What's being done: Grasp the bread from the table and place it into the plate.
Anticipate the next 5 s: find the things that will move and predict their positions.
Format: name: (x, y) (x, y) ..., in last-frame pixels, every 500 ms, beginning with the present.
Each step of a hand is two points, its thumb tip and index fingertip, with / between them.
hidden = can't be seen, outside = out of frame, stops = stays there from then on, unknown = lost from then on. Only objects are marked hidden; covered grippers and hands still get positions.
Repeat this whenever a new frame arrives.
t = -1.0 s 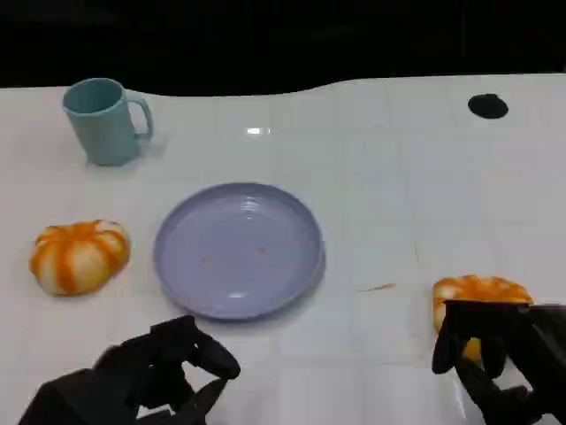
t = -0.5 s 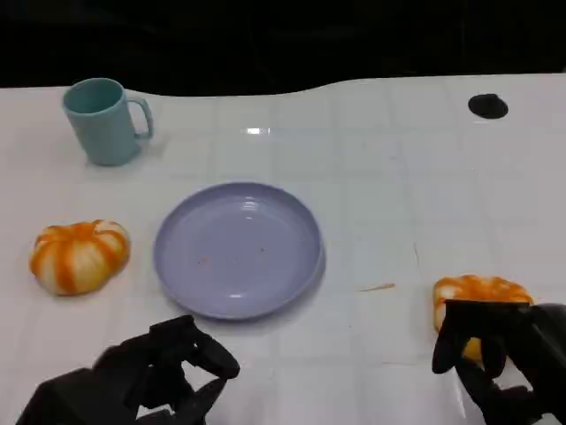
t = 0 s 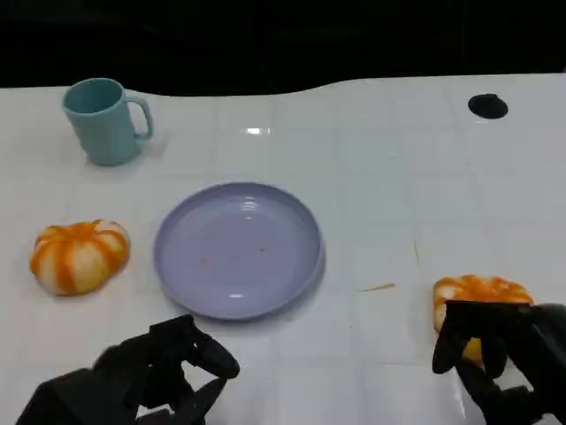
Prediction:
orange-striped bread ring: (483, 318) (483, 318) (483, 318) (483, 318) (482, 317) (479, 314) (468, 295) (456, 276) (415, 258) (355, 242) (302, 226)
hand on the left: (224, 381)/(237, 373) (224, 381)/(237, 373) (225, 381)/(238, 373) (229, 381)/(241, 373) (231, 380)/(245, 373) (233, 382)/(247, 375) (235, 381)/(248, 373) (236, 379)/(250, 372) (239, 380)/(253, 373) (244, 383)/(259, 376) (248, 385)/(263, 378)
hand on the right: (457, 361)/(438, 370) (447, 360)/(414, 336) (467, 366)/(425, 287) (483, 371)/(439, 267) (476, 360)/(440, 279) (451, 338)/(432, 284) (437, 323)/(423, 279) (424, 308)/(413, 275) (384, 292)/(375, 265) (326, 276)/(318, 253) (277, 263)/(268, 240)

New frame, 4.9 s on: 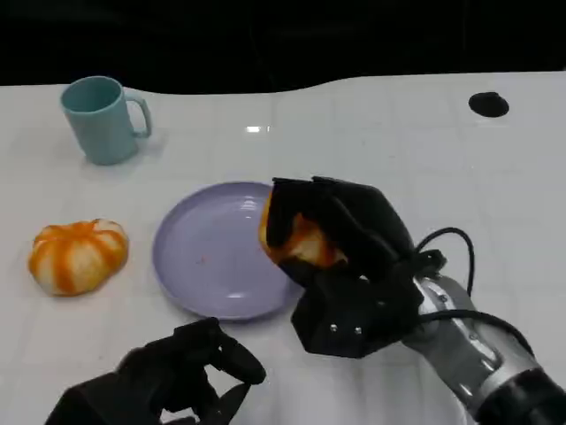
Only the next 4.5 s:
orange-striped bread ring: (306, 228) (288, 216) (270, 203) (257, 208) (239, 221) (234, 221) stops
hand on the right: (280, 263)/(272, 243) (266, 265)/(251, 224) (251, 267)/(230, 205) (245, 270)/(220, 192) (246, 270)/(219, 189) (260, 275)/(231, 204) (306, 291)/(279, 249) (371, 314)/(348, 313) (433, 348)/(414, 357) (455, 364)/(432, 377)

